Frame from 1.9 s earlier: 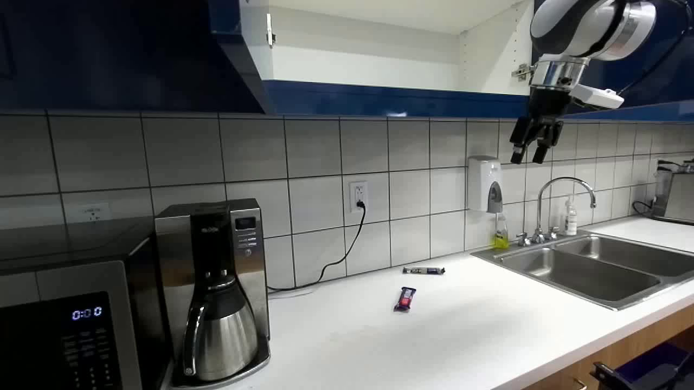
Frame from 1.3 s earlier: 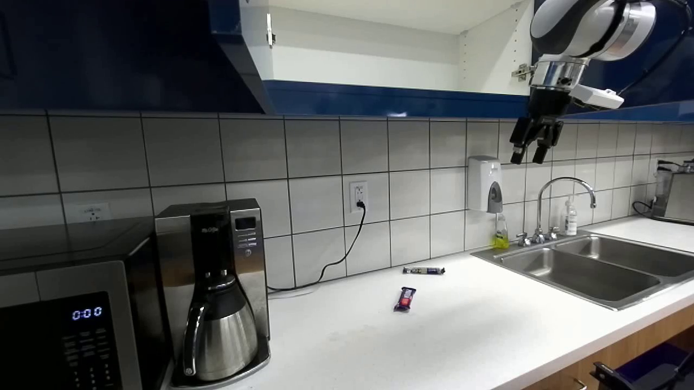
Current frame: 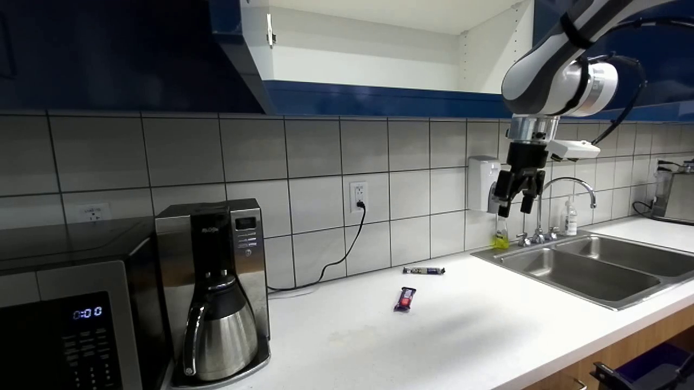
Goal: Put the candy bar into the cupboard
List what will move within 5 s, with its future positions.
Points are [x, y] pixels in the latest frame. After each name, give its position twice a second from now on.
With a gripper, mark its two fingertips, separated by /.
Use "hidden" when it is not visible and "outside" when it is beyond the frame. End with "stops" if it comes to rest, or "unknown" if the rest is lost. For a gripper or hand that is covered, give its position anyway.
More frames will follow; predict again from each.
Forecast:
gripper: [524, 212]/[505, 216] [513, 239]/[492, 246] [495, 260]/[469, 267] [468, 274]/[440, 279] [445, 279]/[418, 283] [426, 283]/[399, 285] [422, 287]/[395, 288] [421, 290]/[394, 290] [421, 292]/[394, 291] stops

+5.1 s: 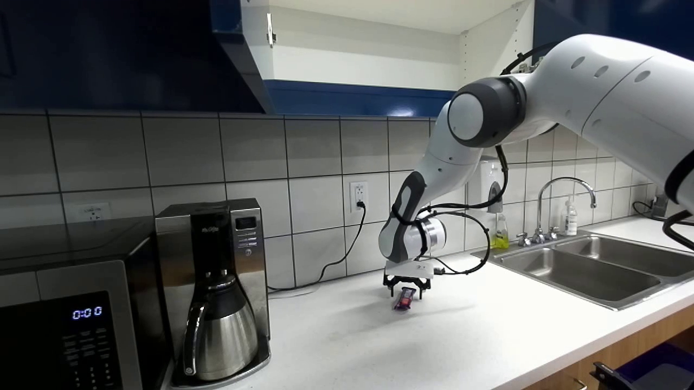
purple and red candy bar: [406, 299] [406, 299] [407, 298] [407, 298] [408, 292] [409, 281] [417, 275] [434, 276] [455, 282] [472, 281] [479, 262]
gripper: [420, 297]/[393, 296] [413, 297]/[402, 297] [413, 297]/[402, 296] [413, 296]/[402, 297] [412, 292]/[401, 294] [410, 278]/[400, 280] [417, 271]/[408, 274] [431, 273]/[422, 276] [453, 280]/[444, 284] [469, 279]/[461, 284] [474, 260]/[467, 265]

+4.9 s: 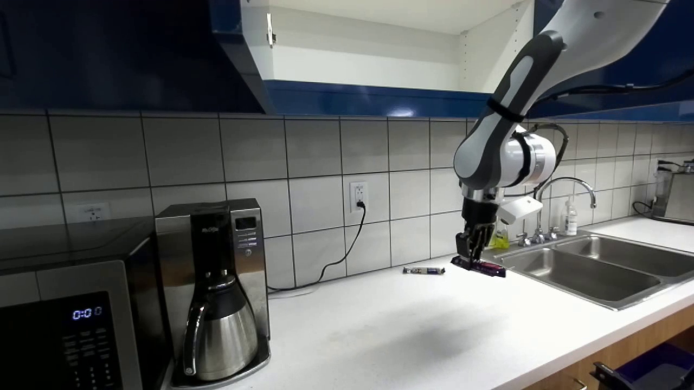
purple and red candy bar: [478, 266] [483, 233] [488, 195] [484, 154] [476, 114] [468, 75] [453, 62] [436, 60] [418, 67] [406, 74] [398, 80]
gripper: [474, 263]/[467, 268] [477, 233]/[470, 237] [481, 195]/[474, 198] [476, 156]/[469, 158] [468, 110]/[460, 111] [461, 75]/[453, 76] [448, 62]/[440, 62] [431, 60]/[422, 60] [415, 67]/[406, 67] [404, 74]/[395, 75] [397, 81]/[387, 81]

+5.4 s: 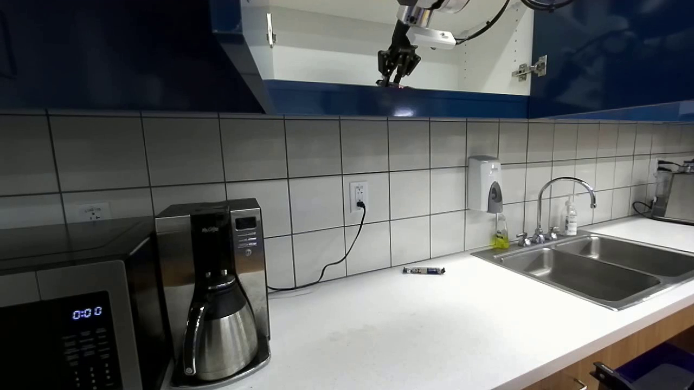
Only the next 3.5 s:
gripper: [394, 87]/[385, 88] [398, 90]/[382, 91] [405, 86]/[383, 87] [410, 78]/[388, 79] [422, 69]/[399, 69] [445, 58]/[422, 58] [472, 71]/[449, 70] [488, 104]/[466, 103]

